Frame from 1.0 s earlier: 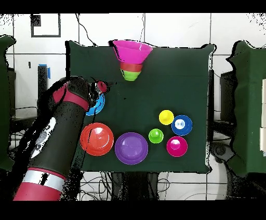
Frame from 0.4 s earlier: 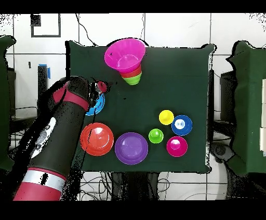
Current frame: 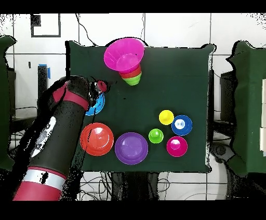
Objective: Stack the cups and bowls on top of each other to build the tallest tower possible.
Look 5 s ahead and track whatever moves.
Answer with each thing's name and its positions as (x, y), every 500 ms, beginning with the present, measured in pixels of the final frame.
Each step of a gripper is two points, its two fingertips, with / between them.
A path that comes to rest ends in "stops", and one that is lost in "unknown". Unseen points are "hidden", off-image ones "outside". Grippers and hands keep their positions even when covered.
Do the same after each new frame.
gripper: (104, 86)/(110, 82) (104, 85)/(110, 81) (102, 81)/(108, 78) (104, 79)/(110, 75) (107, 74)/(113, 71) (107, 60)/(114, 57) (107, 53)/(114, 50) (108, 52)/(116, 50) (114, 52)/(121, 49) (119, 50)/(123, 48) (123, 47)/(123, 47)

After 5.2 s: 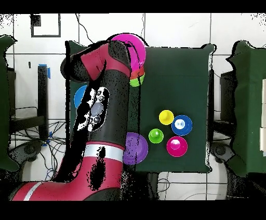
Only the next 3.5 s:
gripper: (122, 47)/(122, 47) (120, 43)/(120, 43) (121, 43)/(121, 43) (127, 46)/(127, 46) (128, 44)/(128, 44) (126, 42)/(126, 42) (123, 45)/(123, 45) (125, 50)/(125, 50)

